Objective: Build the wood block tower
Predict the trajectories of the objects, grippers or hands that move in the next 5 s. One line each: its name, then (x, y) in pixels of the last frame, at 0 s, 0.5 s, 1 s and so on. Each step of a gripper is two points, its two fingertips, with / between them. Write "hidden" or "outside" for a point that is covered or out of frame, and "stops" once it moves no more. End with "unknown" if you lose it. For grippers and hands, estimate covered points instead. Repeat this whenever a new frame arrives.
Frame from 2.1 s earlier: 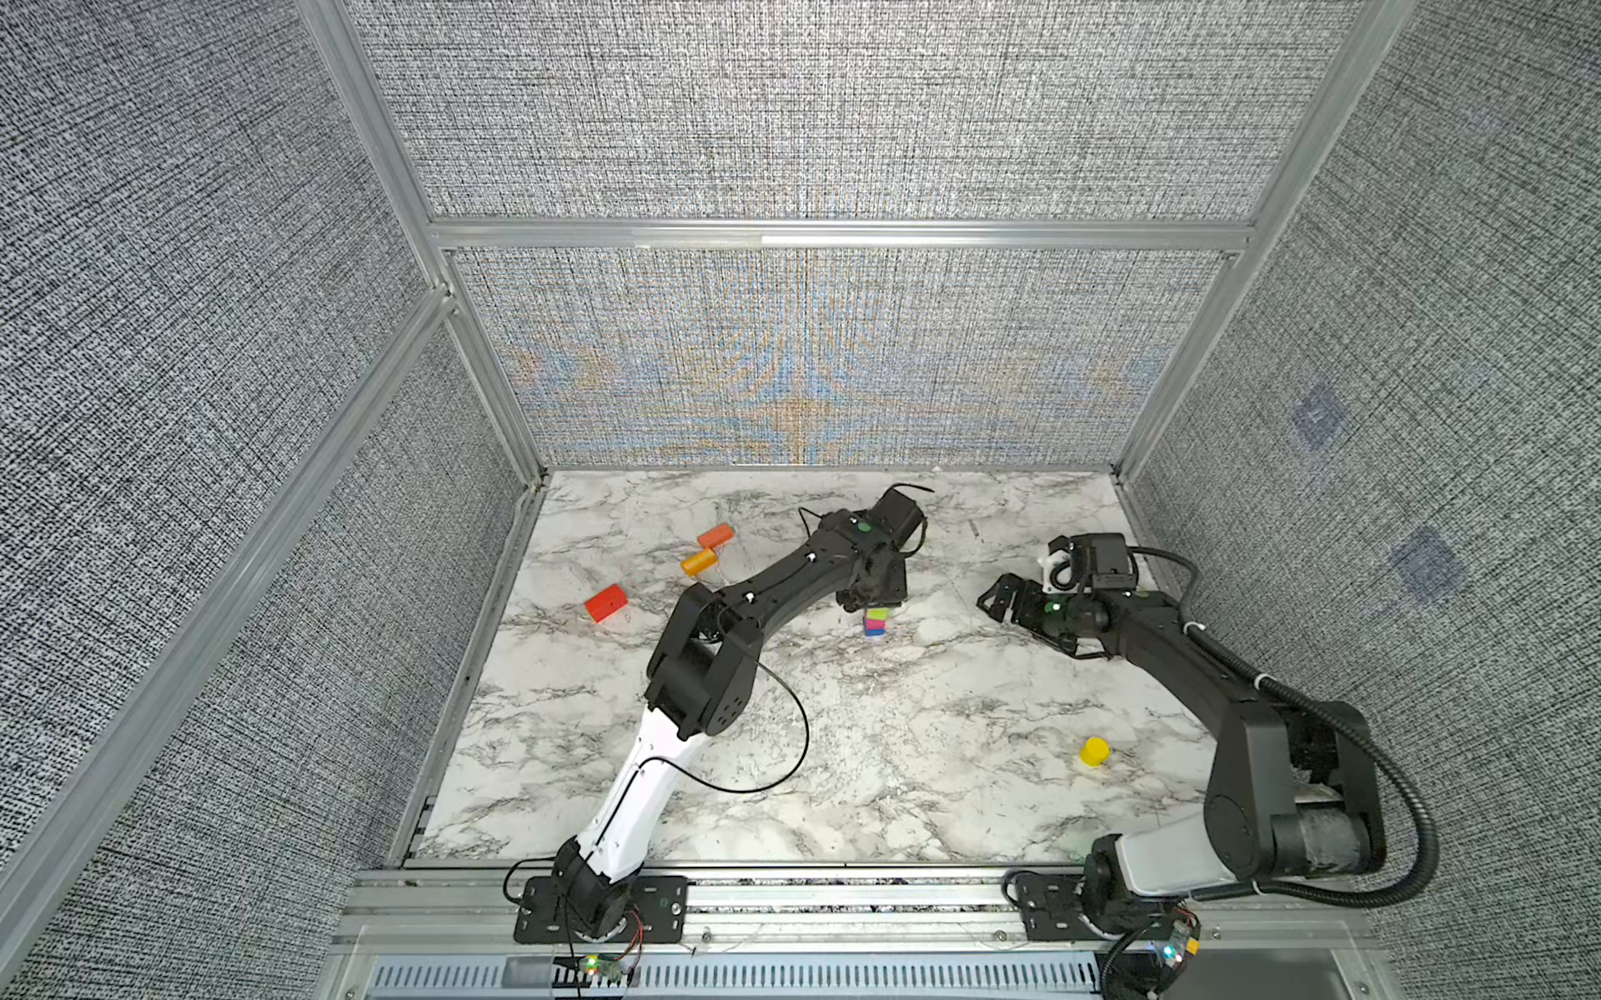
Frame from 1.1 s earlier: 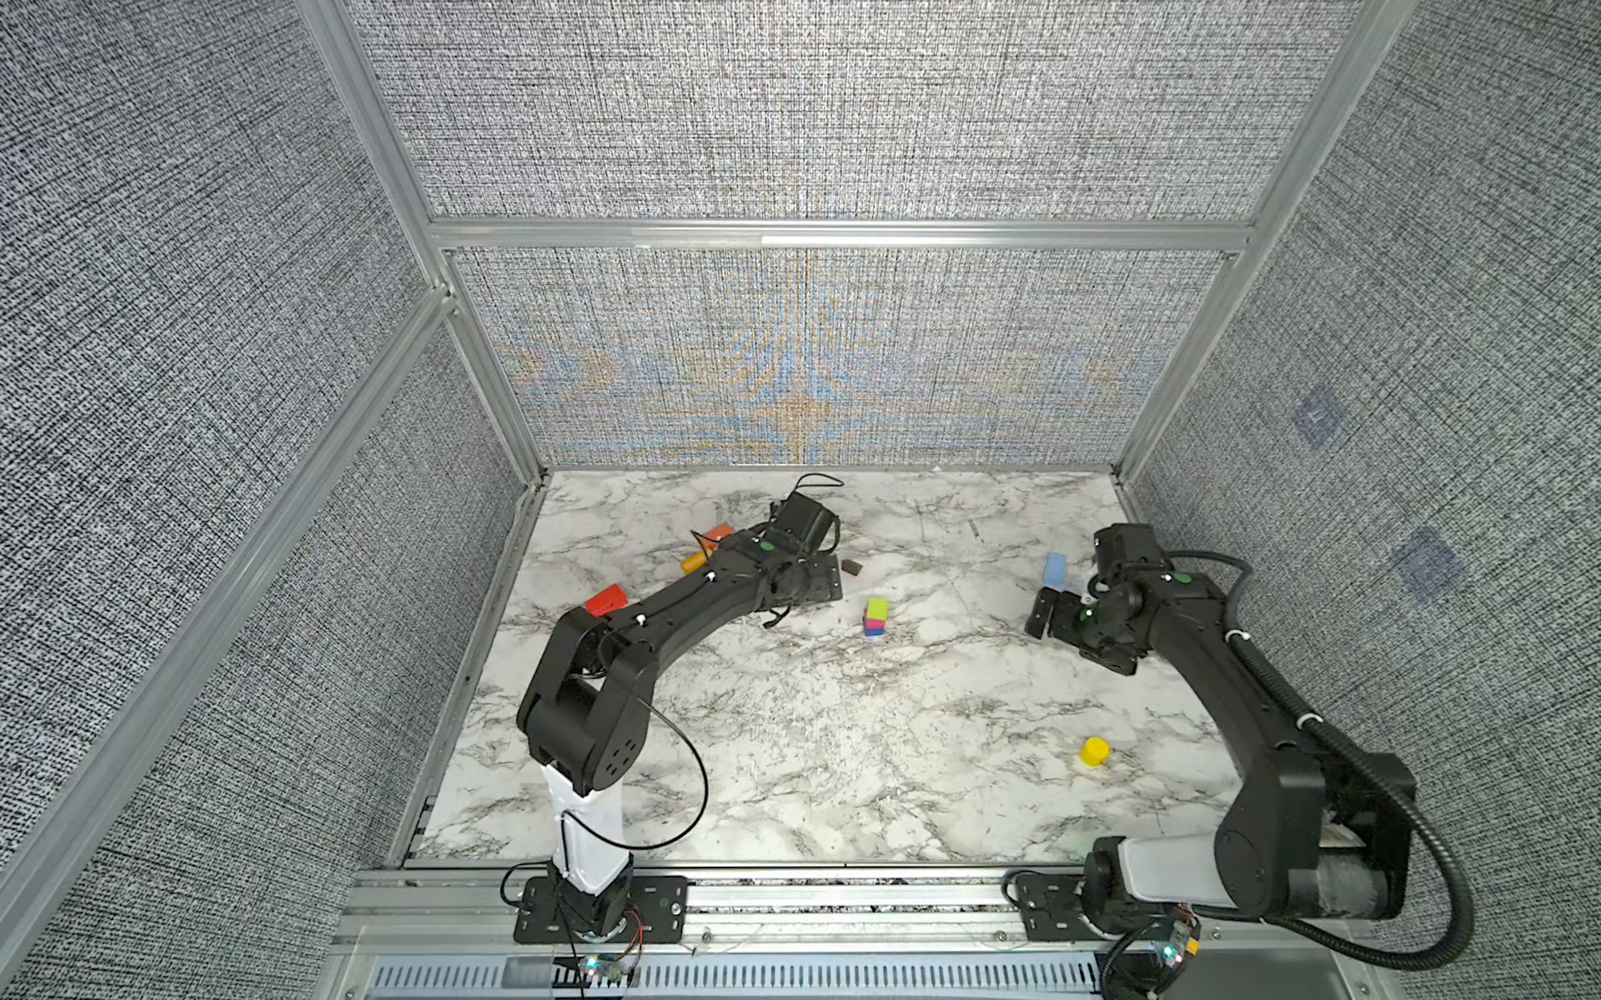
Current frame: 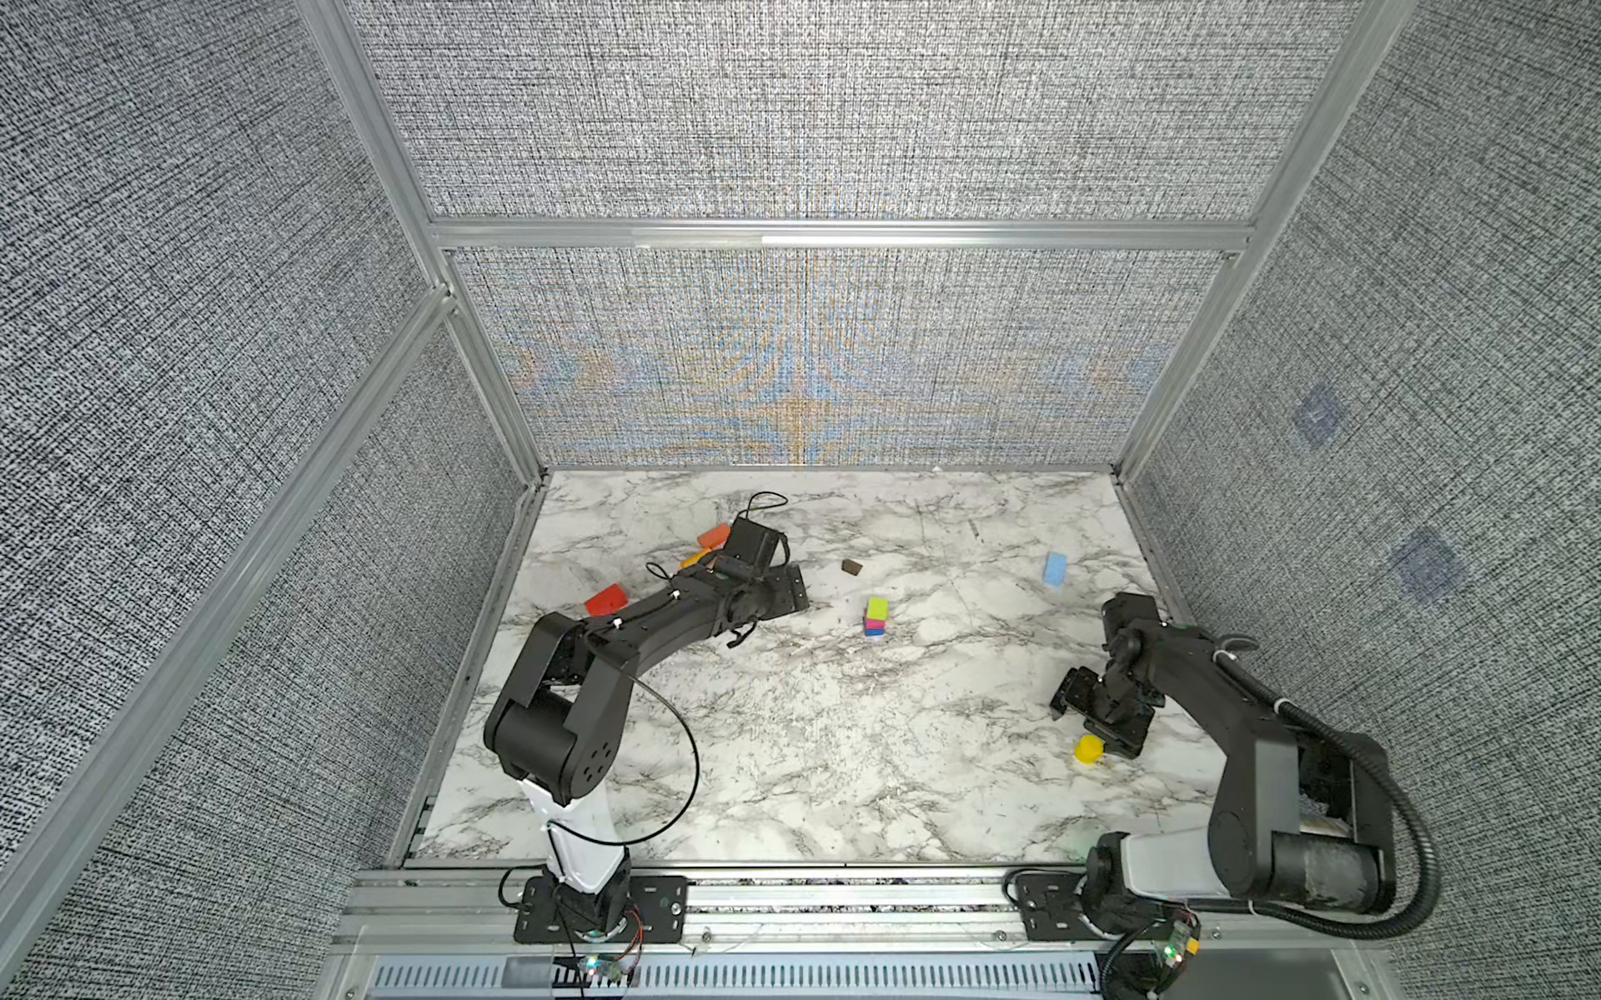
yellow cylinder block: (1088, 748) (1078, 743) (1071, 743) (1063, 740) (1049, 734) (1035, 728) (947, 674) (862, 658) (844, 663) stops
robot's left gripper: (754, 605)/(802, 592) (755, 607)/(802, 594) (756, 608)/(802, 594) (757, 608)/(803, 594) (756, 609)/(802, 595) (752, 607)/(798, 592) (730, 603)/(780, 588) (685, 634)/(738, 617) (666, 651)/(722, 632) (646, 635)/(702, 615) (654, 592)/(705, 574)
robot's right gripper: (1056, 718)/(1102, 748) (1067, 726)/(1086, 738) (1048, 722)/(1085, 740) (1037, 734)/(1075, 751) (1037, 740)/(1064, 751) (1032, 735)/(1048, 739) (934, 662)/(950, 661) (848, 657)/(863, 654) (826, 670)/(854, 660) (818, 655)/(859, 638) (852, 623)/(907, 606)

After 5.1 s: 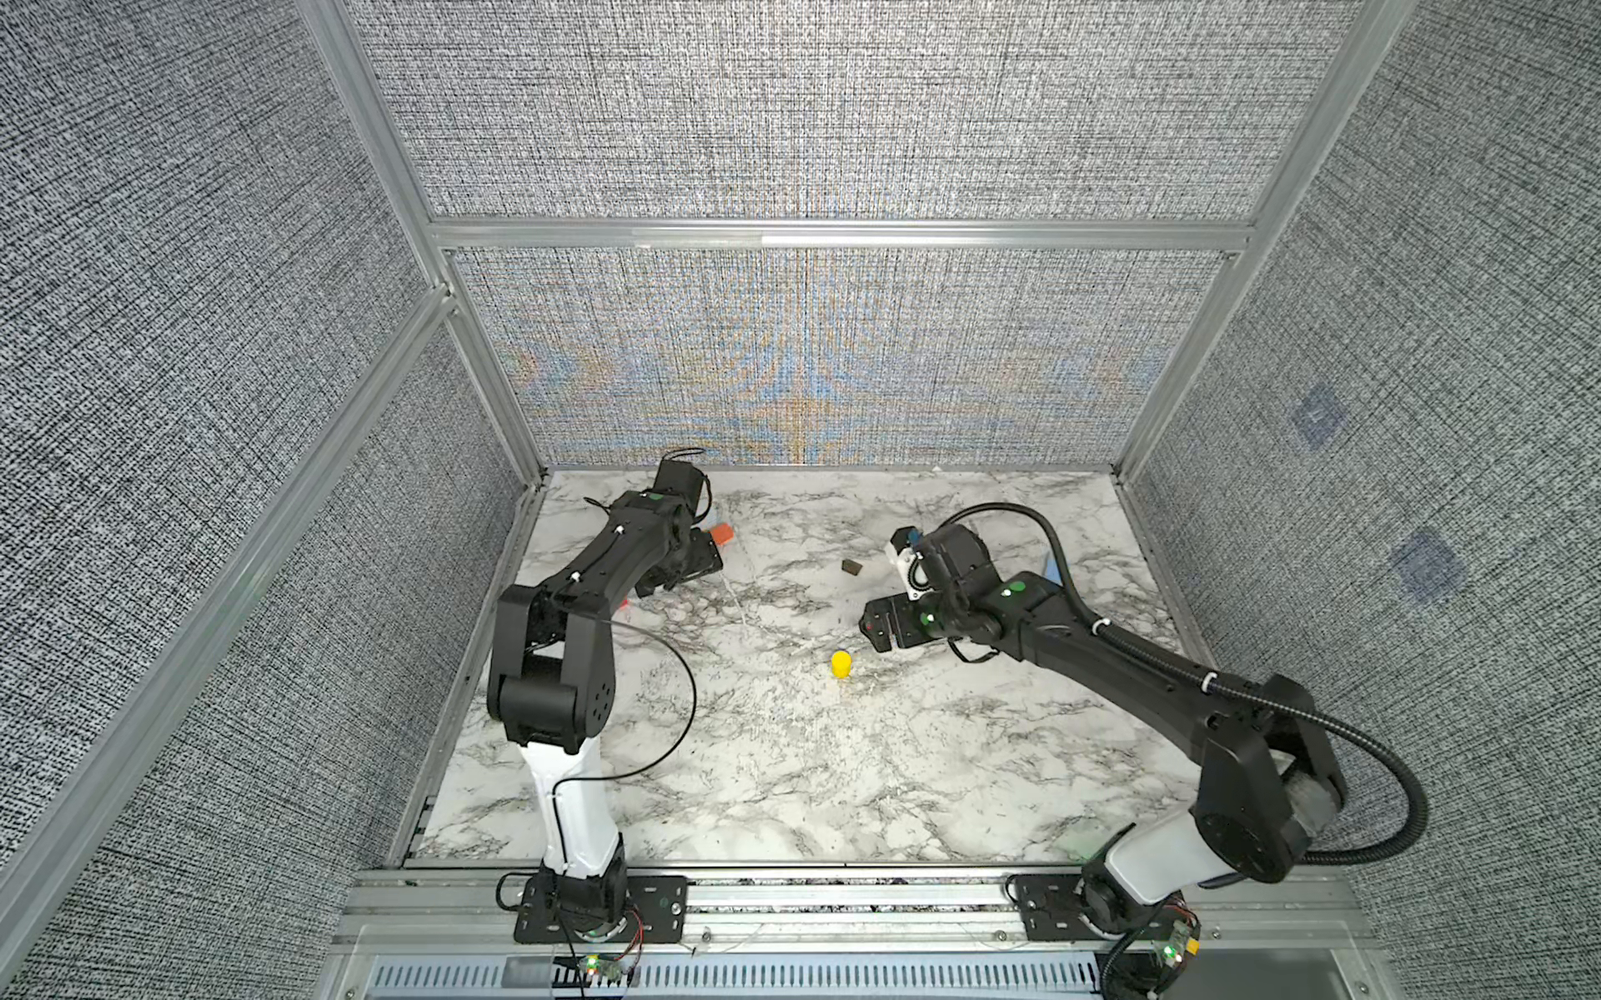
robot's left gripper: (655, 585)/(705, 568) (666, 570)/(713, 556) (672, 565)/(717, 550) (676, 572)/(718, 557) (686, 572)/(713, 562) (687, 570)/(718, 560) (734, 564)/(768, 561) (785, 576)/(821, 576) (827, 582)/(864, 583) (845, 599)/(882, 602) (857, 605)/(894, 609)
robot's right gripper: (861, 626)/(916, 612) (866, 618)/(920, 609) (865, 618)/(919, 608) (865, 619)/(918, 608) (863, 621)/(915, 610) (863, 621)/(916, 610) (901, 615)/(950, 624) (927, 602)/(972, 625) stops

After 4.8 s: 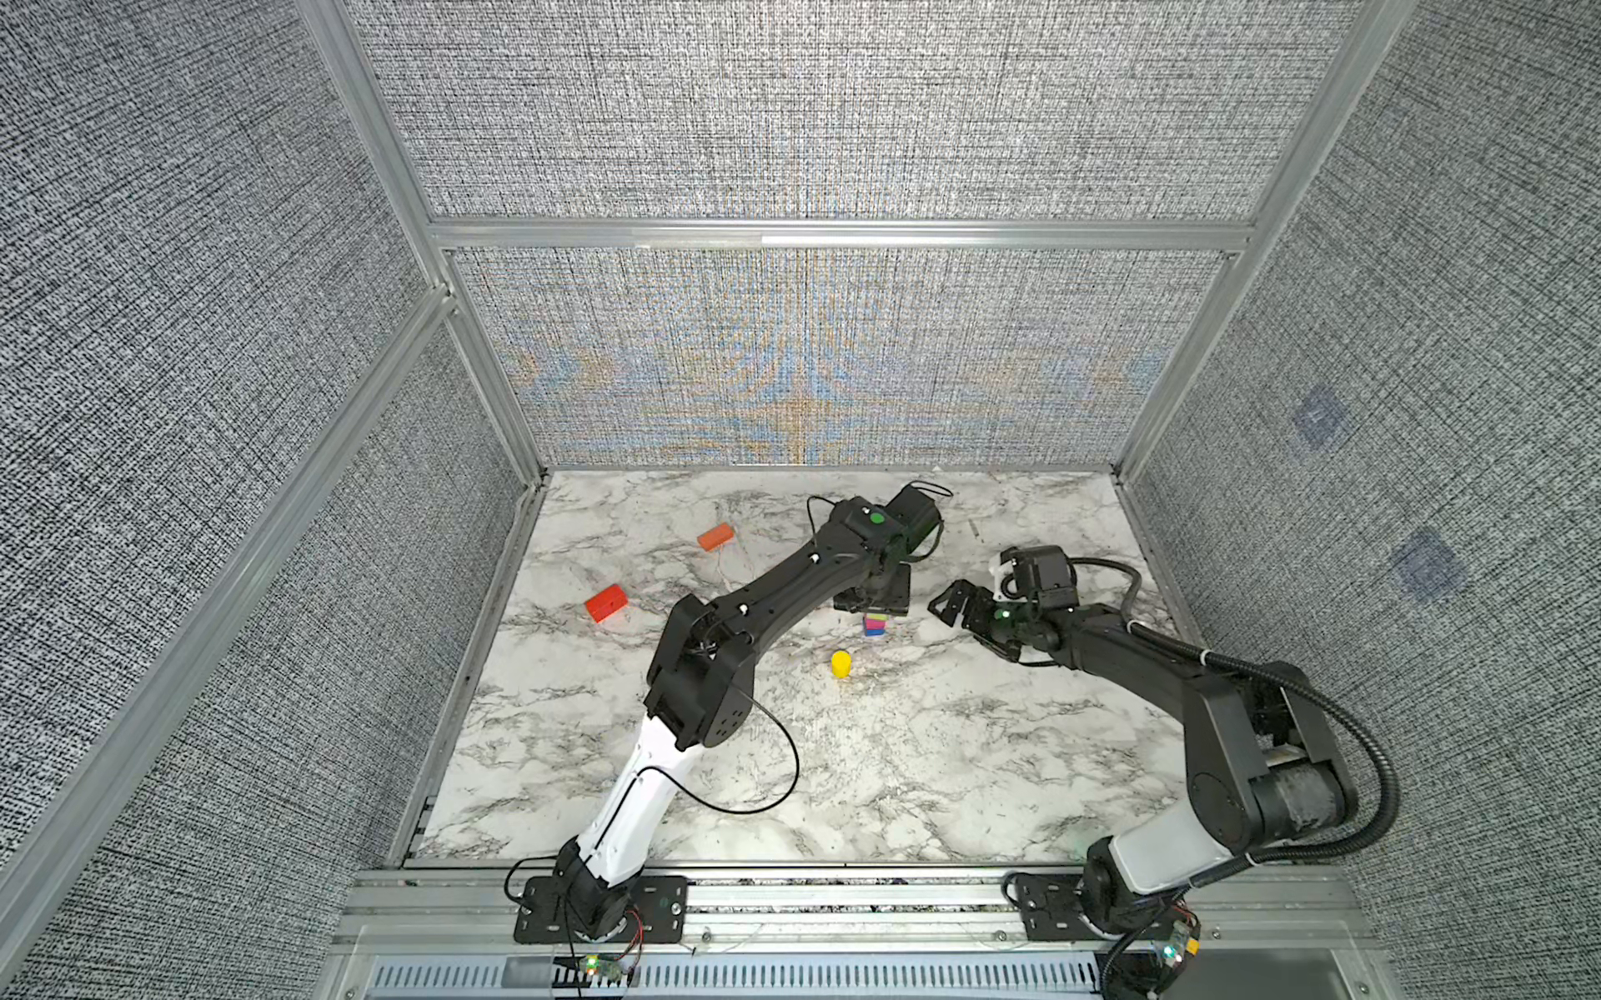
robot's left gripper: (854, 604)/(890, 607) (858, 607)/(894, 610) (859, 607)/(895, 610) (858, 609)/(894, 612) (859, 608)/(895, 612) (862, 607)/(898, 612) (858, 607)/(901, 612) (839, 579)/(896, 587) (749, 552)/(811, 551) (704, 538)/(758, 523) (693, 541)/(737, 524)

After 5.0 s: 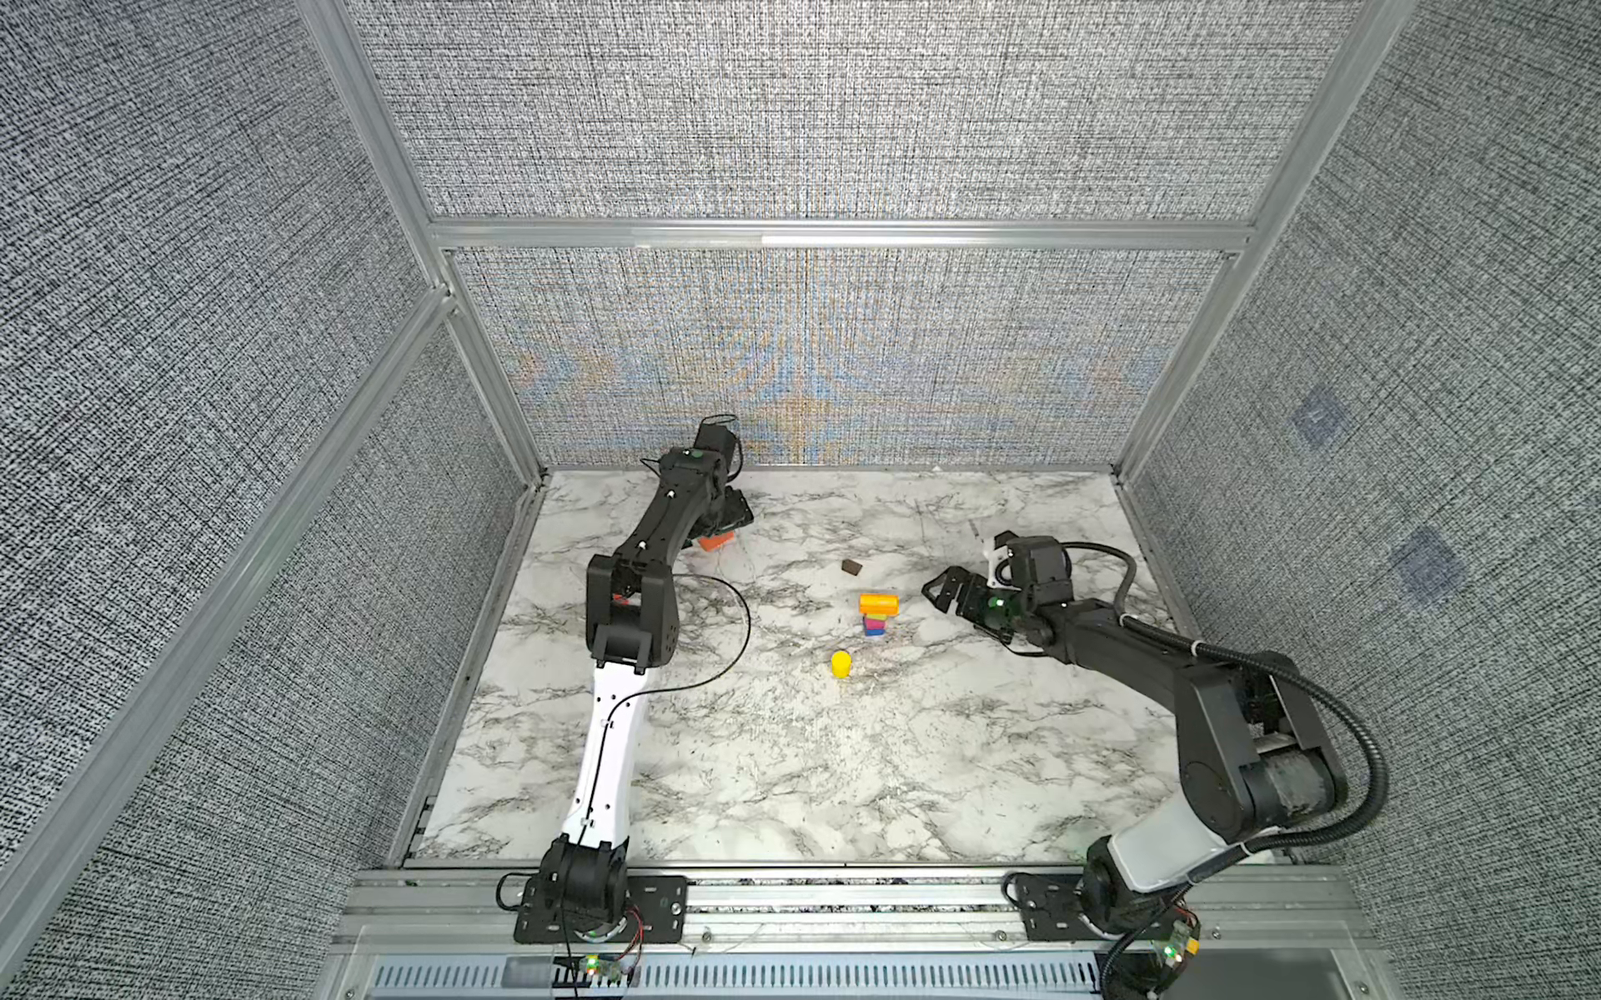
red-orange rectangular block: (715, 535) (715, 535) (715, 535) (715, 533) (730, 526) (751, 525) hidden hidden hidden hidden hidden
robot's left gripper: (693, 542)/(737, 524) (693, 545)/(735, 528) (700, 545)/(732, 532) (703, 542)/(732, 531) (711, 534)/(742, 524) (763, 540)/(798, 536) (806, 562)/(843, 562) (830, 589)/(868, 589) (855, 591)/(892, 591) stops
robot's right gripper: (924, 589)/(966, 612) (923, 591)/(965, 614) (923, 591)/(964, 615) (924, 592)/(965, 616) (926, 589)/(968, 613) (935, 598)/(977, 622) (950, 608)/(995, 633) (960, 619)/(1005, 646) (969, 627)/(1013, 656) stops

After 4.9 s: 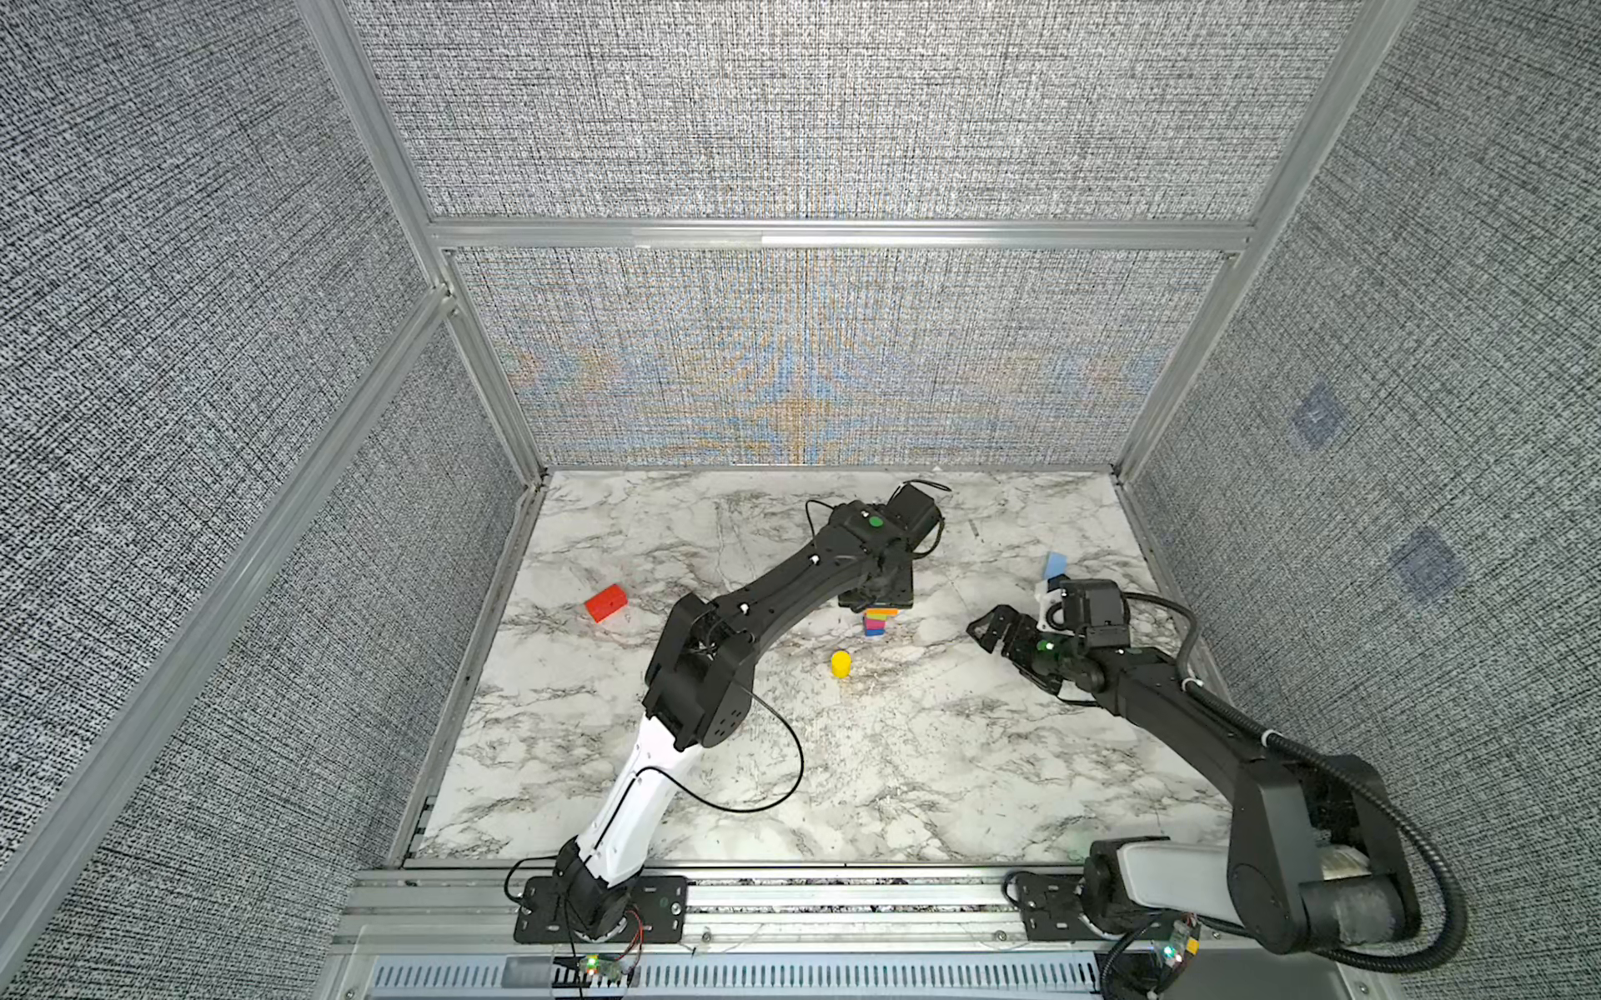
robot's left gripper: (859, 598)/(896, 598) (861, 598)/(898, 598) (863, 599)/(899, 600) (858, 599)/(904, 600) (840, 580)/(903, 584) (729, 559)/(794, 557) (624, 583)/(684, 563) (585, 611)/(638, 583) (584, 620)/(634, 591) (593, 618)/(632, 592) (605, 610)/(633, 588)
robot's right gripper: (969, 628)/(1012, 659) (968, 628)/(1011, 658) (968, 628)/(1010, 658) (967, 628)/(1010, 658) (967, 627)/(1010, 655) (956, 591)/(997, 615) (919, 551)/(958, 572) stops

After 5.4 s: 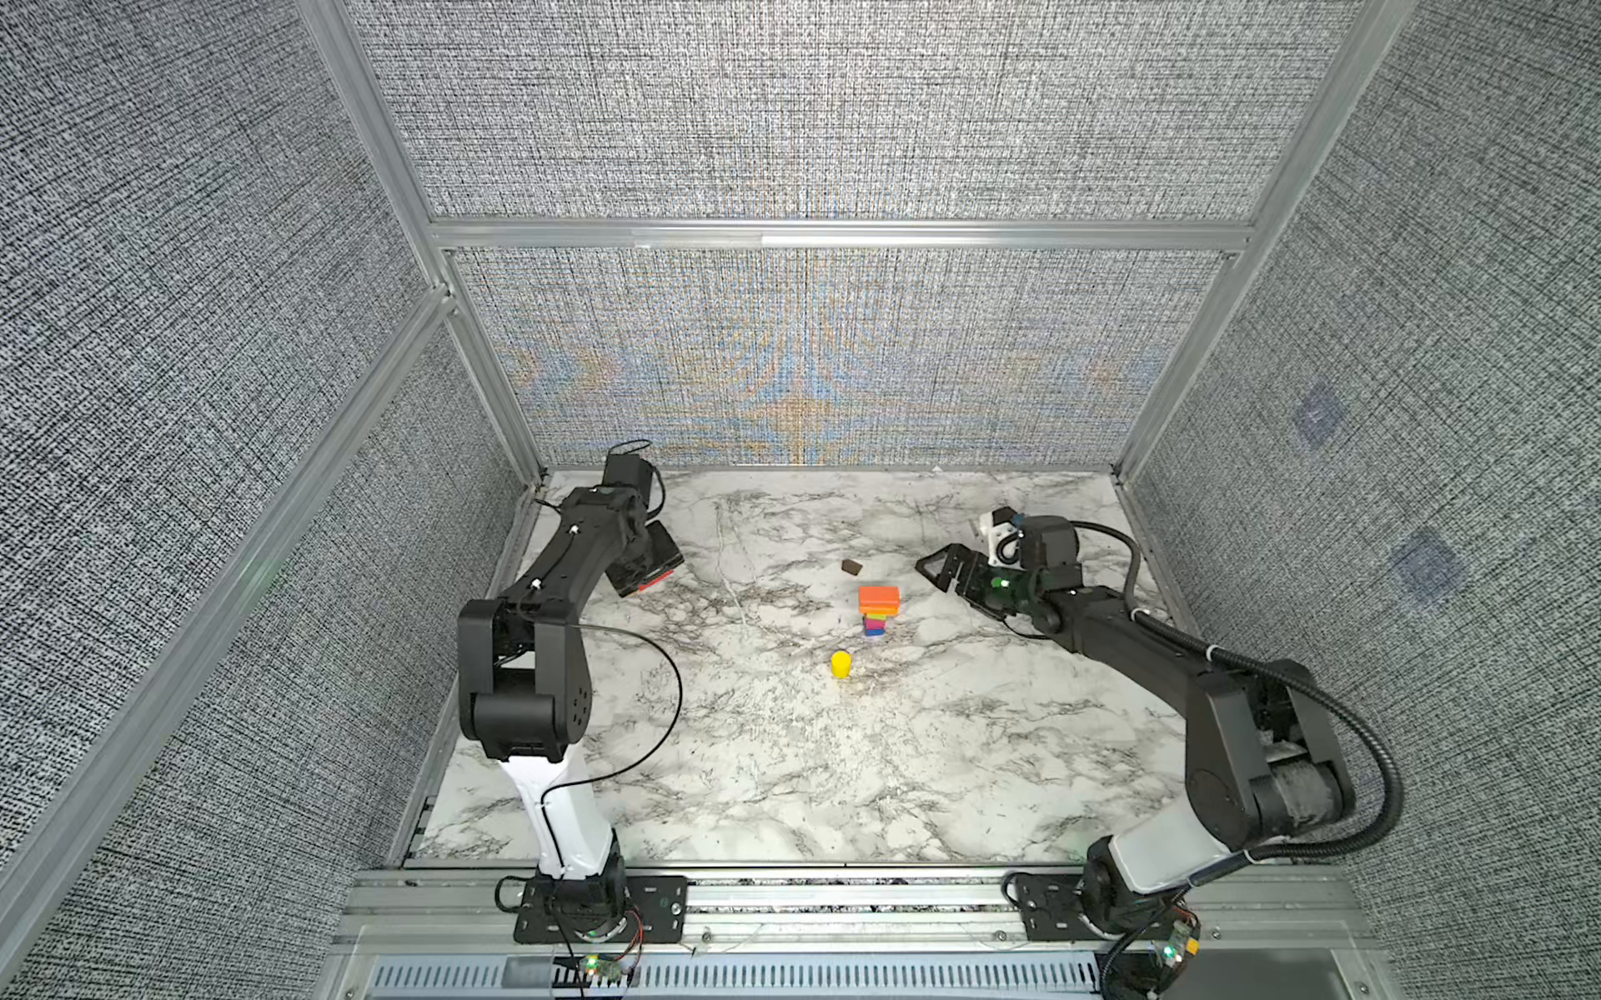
robot's left gripper: (638, 585)/(671, 566) (719, 559)/(757, 548) (783, 557)/(823, 552) (836, 566)/(876, 563) (854, 575)/(893, 573) (858, 585)/(897, 583) stops
robot's right gripper: (918, 565)/(955, 587) (941, 583)/(983, 603) (969, 598)/(1012, 623) (981, 605)/(1024, 633) stops

